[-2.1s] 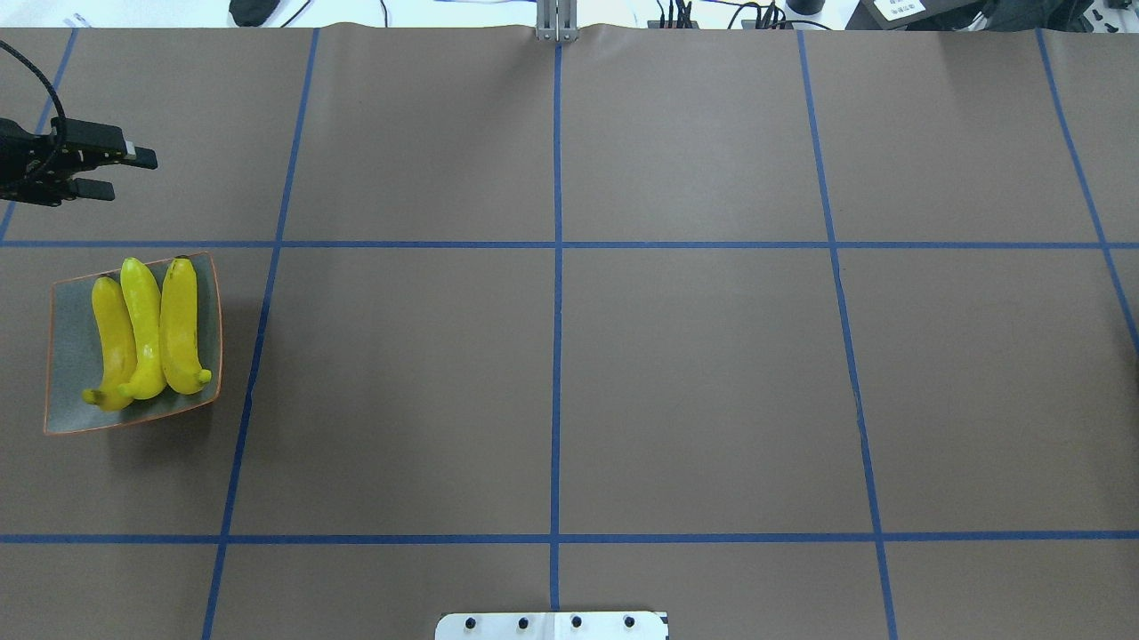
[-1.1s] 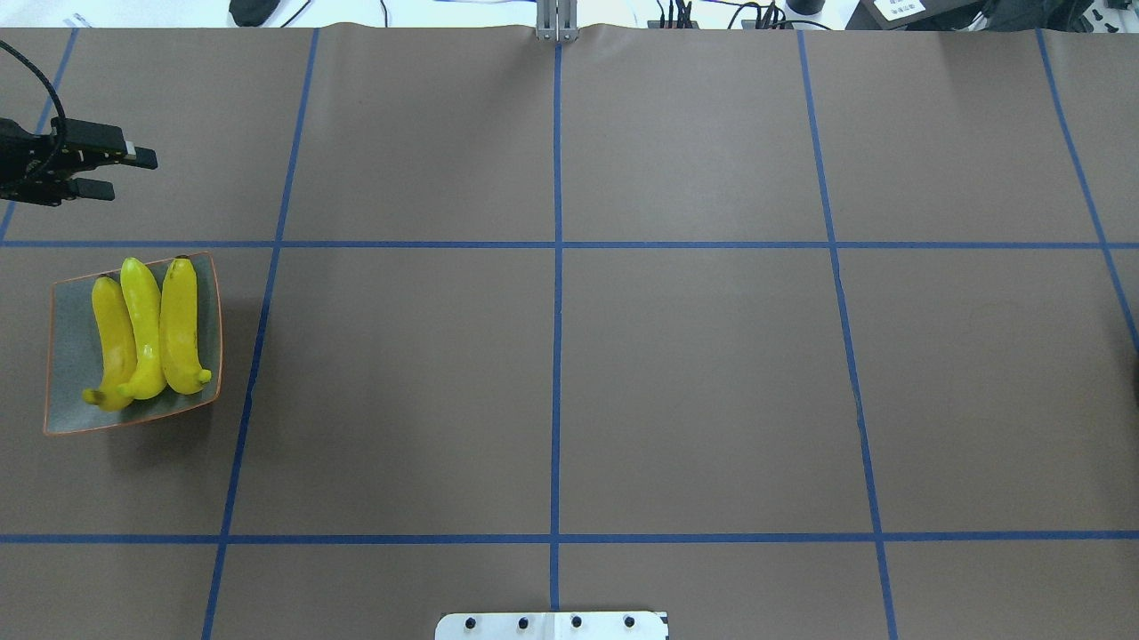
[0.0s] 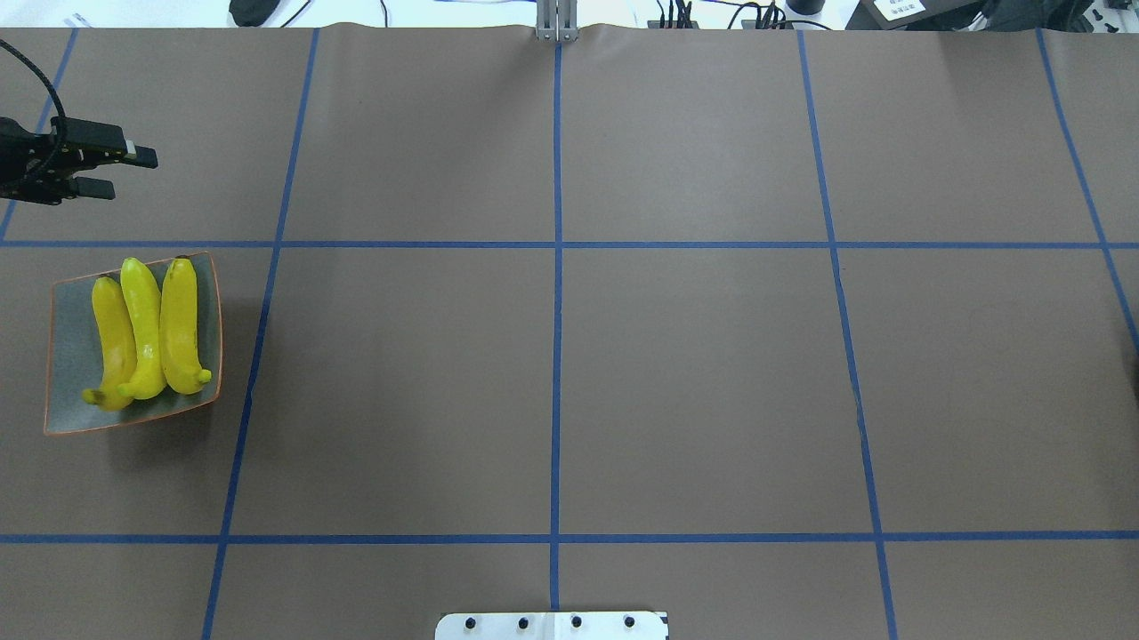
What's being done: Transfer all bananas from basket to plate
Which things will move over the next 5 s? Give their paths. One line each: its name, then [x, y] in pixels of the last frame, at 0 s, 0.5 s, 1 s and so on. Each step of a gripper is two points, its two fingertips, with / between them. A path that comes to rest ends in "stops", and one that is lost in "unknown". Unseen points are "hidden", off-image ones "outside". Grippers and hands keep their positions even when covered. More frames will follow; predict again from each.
yellow banana: hidden hidden hidden hidden hidden hidden hidden hidden hidden [966, 91] [837, 122]
robot's left gripper: [114, 189]/[154, 162] [114, 189]/[154, 162] [114, 189]/[154, 162] [113, 190]/[153, 163] [113, 191]/[153, 163] [112, 192]/[152, 165] [112, 194]/[152, 166] [111, 198]/[151, 170] [120, 191]/[161, 163] [152, 160]/[193, 131] [293, 137]/[330, 94]
robot's right gripper: outside outside outside outside outside outside outside outside outside [994, 140]/[1016, 135] [827, 174]/[851, 173]

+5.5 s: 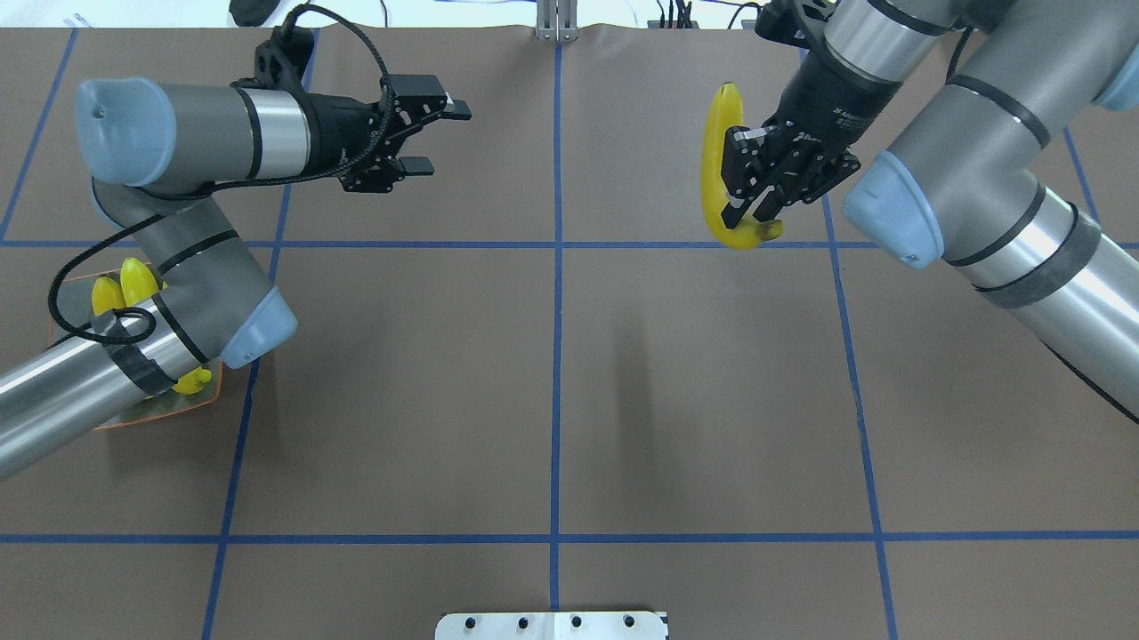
yellow banana: [728, 172] [656, 210] [620, 237] [610, 246] [607, 247] [607, 250] [607, 252] [608, 252] [607, 252] [565, 250] [523, 247]
robot's left gripper: [431, 164]/[466, 114] [480, 174]/[514, 122] [516, 206]/[552, 156] [559, 239]/[597, 192] [577, 237]/[617, 190] [585, 248]/[625, 204] [604, 252]/[627, 227] [604, 253]/[624, 233] [601, 255]/[620, 235] [591, 263]/[610, 244] [560, 272]/[579, 255]
robot's right gripper: [728, 225]/[753, 227] [652, 265]/[678, 267] [614, 296]/[641, 298] [609, 300]/[636, 302] [607, 301]/[634, 303] [607, 302]/[634, 304] [607, 305]/[633, 306] [598, 303]/[651, 307] [593, 289]/[668, 298] [610, 252]/[685, 265] [625, 205]/[702, 224]

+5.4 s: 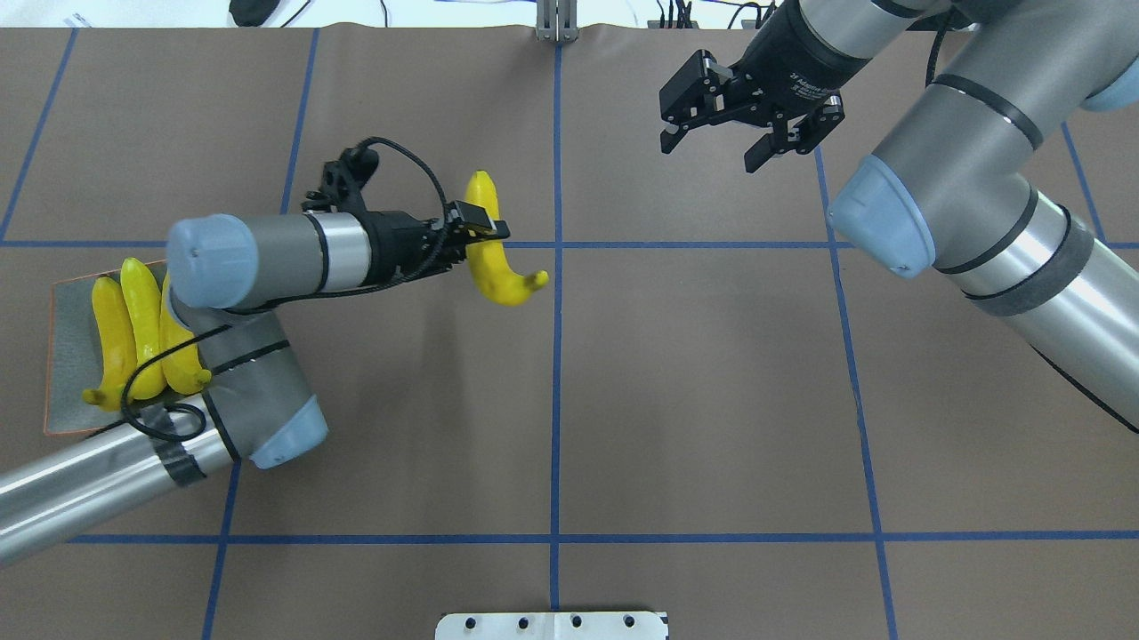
yellow banana: [493, 245] [317, 182] [134, 170] [52, 223] [26, 255] [41, 283] [56, 310] [65, 324] [70, 336] [86, 339] [87, 340]
robot's left gripper: [491, 247]/[508, 231] [318, 177]/[333, 158] [142, 178]/[157, 161] [49, 238]/[63, 220] [32, 262]/[47, 245] [36, 289]/[52, 274] [69, 319]/[86, 305] [75, 328]/[93, 315] [70, 335]/[88, 321] [47, 343]/[86, 313] [52, 325]/[89, 295]
robot's right gripper: [667, 150]/[743, 167] [747, 135]/[821, 141] [775, 143]/[848, 147] [778, 144]/[852, 148] [779, 145]/[853, 149] [778, 149]/[851, 152] [778, 154]/[851, 157] [777, 155]/[850, 158] [775, 158]/[848, 161] [773, 159]/[846, 162] [787, 143]/[860, 146]

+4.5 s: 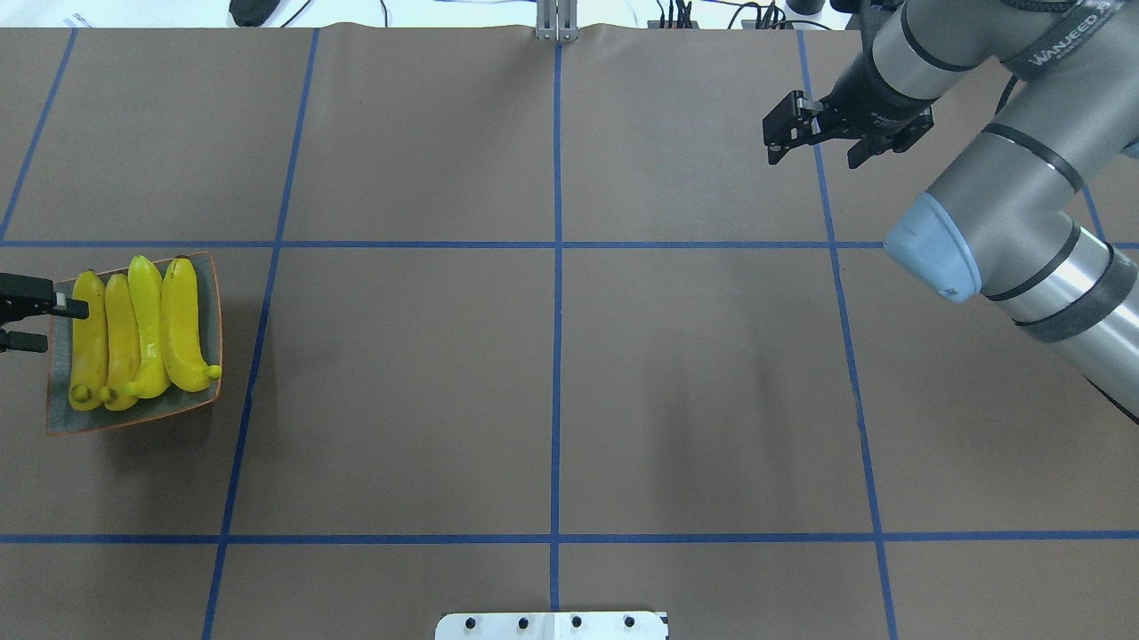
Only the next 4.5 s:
robot's left gripper: [48, 343]/[86, 313] [52, 322]/[89, 292] [8, 227]/[48, 198] outside outside outside outside outside stops
robot's right gripper: [773, 159]/[846, 162] [790, 140]/[863, 143] [905, 105]/[980, 97] [1081, 123]/outside outside outside outside outside outside outside

